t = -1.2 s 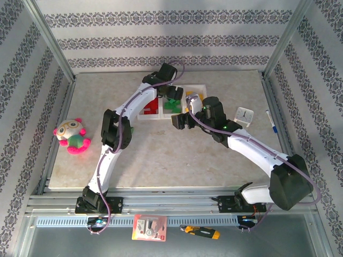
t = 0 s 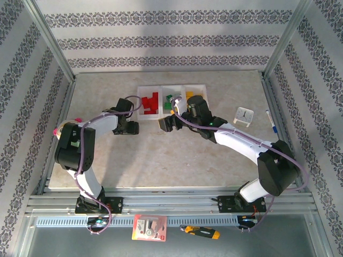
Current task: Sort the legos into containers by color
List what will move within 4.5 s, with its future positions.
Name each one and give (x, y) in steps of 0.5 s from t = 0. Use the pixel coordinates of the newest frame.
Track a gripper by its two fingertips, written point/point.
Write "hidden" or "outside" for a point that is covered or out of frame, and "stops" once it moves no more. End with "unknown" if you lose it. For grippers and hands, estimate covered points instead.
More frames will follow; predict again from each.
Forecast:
green lego brick: (130, 130) (130, 130) hidden hidden (168, 110) stops
robot's left gripper: (123, 131)/(135, 131) (127, 129)/(132, 129) (140, 104)/(145, 104) (165, 93)/(170, 94) (161, 96)/(176, 97) (135, 93)/(155, 99) (101, 121)/(121, 124) (103, 122)/(121, 123) (101, 121)/(119, 121) (101, 121)/(119, 121)
robot's right gripper: (159, 121)/(171, 113) (159, 121)/(171, 113) (162, 116)/(174, 109) (169, 116)/(182, 109) (173, 115)/(187, 109) (191, 108)/(208, 105) (218, 114)/(237, 114) (224, 115)/(243, 117) stops

